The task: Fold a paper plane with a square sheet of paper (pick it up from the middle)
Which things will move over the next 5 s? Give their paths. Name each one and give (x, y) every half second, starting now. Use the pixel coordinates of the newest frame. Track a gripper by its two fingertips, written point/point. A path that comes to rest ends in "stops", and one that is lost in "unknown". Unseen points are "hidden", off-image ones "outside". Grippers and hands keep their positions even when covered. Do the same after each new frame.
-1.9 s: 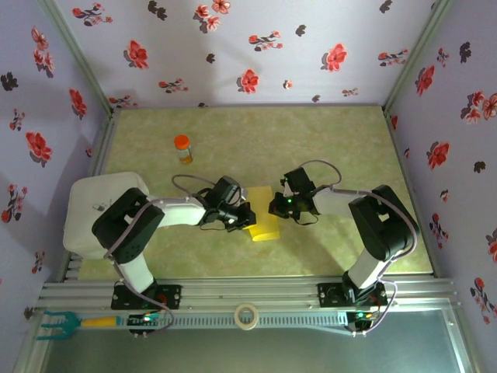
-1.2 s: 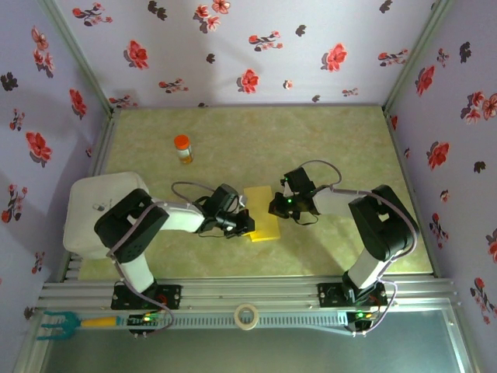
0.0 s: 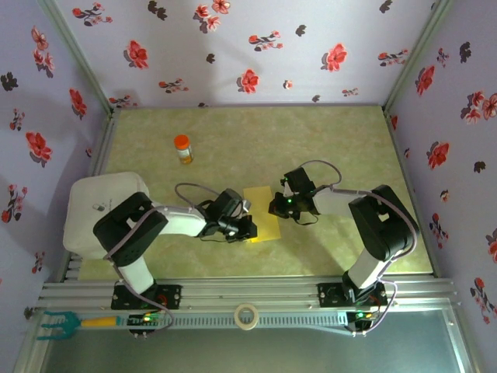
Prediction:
robot's left gripper: (258, 236)/(258, 236) (256, 244)/(256, 244) (247, 203)/(248, 203) (256, 190)/(256, 190) (253, 194)/(253, 193) (253, 193)/(253, 193) (253, 193)/(253, 193) (253, 194)/(253, 193) (253, 193)/(253, 193) (252, 194)/(253, 193) (246, 179)/(253, 177)
robot's right gripper: (271, 212)/(272, 212) (271, 212)/(272, 212) (274, 203)/(279, 205) (286, 224)/(291, 228) (278, 229)/(286, 234) (275, 229)/(283, 235) (274, 229)/(281, 235) (271, 224)/(278, 230) (269, 217)/(276, 223) (270, 215)/(273, 217) (274, 213)/(274, 213)

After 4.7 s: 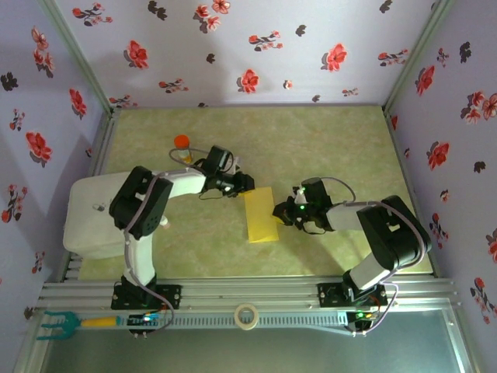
robot's left gripper: (250, 191)/(255, 189) (235, 185)/(243, 184) (203, 184)/(225, 185) (217, 196)/(232, 199) (268, 222)/(279, 234) (271, 226)/(281, 243) (268, 224)/(276, 237) (272, 230)/(273, 231) (273, 221)/(273, 222) stops
robot's right gripper: (272, 214)/(272, 215) (276, 212)/(276, 212) (273, 211)/(275, 214) (272, 208)/(274, 210) (272, 207)/(274, 209) (272, 207)/(273, 209) (272, 207)/(273, 209) (272, 207)/(274, 209) (289, 200)/(295, 205) (285, 218)/(285, 218) (277, 214)/(277, 214)

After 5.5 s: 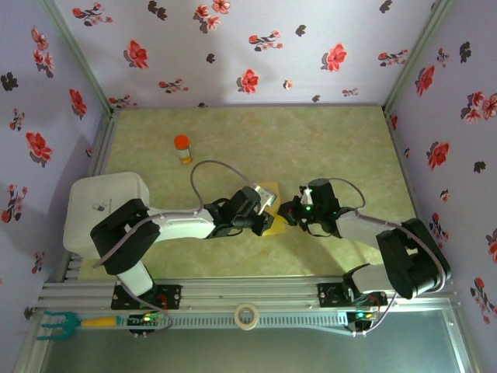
robot's left gripper: (271, 218)/(273, 219) (271, 218)/(272, 219) (271, 218)/(271, 218) (271, 219)/(271, 219) (272, 220)/(272, 220) (271, 218)/(272, 218) (265, 212)/(265, 212) (265, 214)/(266, 214) (264, 217)/(264, 217) (264, 217)/(265, 217) (266, 212)/(266, 212)
robot's right gripper: (276, 213)/(276, 214) (277, 215)/(278, 215) (281, 224)/(281, 224) (284, 226)/(284, 226) (278, 221)/(278, 221) (276, 223)/(277, 224) stops

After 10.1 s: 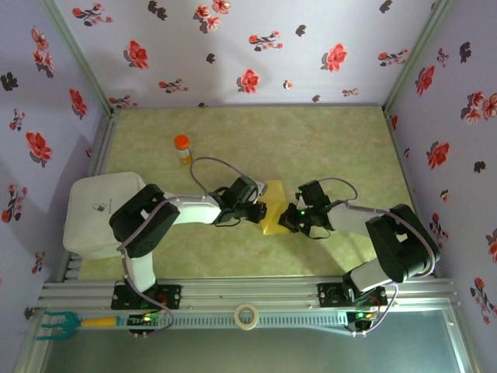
robot's right gripper: (280, 224)/(280, 225) (280, 224)/(280, 225) (280, 224)/(280, 225) (280, 213)/(280, 214) (272, 209)/(272, 209) (273, 214)/(273, 214) (278, 205)/(278, 205) (281, 206)/(281, 206) (283, 203)/(283, 204) (290, 196)/(290, 196) (275, 206)/(275, 207)

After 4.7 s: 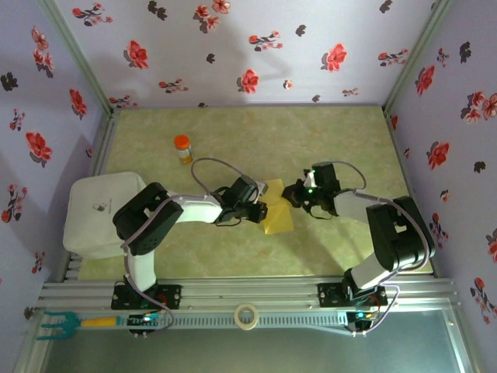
robot's left gripper: (265, 213)/(265, 213) (265, 213)/(265, 213) (257, 207)/(264, 208) (272, 211)/(272, 211) (277, 218)/(277, 218) (275, 222)/(276, 222) (272, 226)/(272, 226) (265, 234)/(265, 234) (268, 222)/(269, 222) stops
robot's right gripper: (281, 196)/(281, 196) (276, 211)/(276, 212) (276, 211)/(276, 211) (276, 210)/(276, 210) (276, 210)/(276, 210) (276, 210)/(277, 211) (276, 211)/(277, 211) (276, 211)/(277, 211) (277, 211)/(277, 211) (277, 211)/(277, 211) (272, 213)/(273, 213)

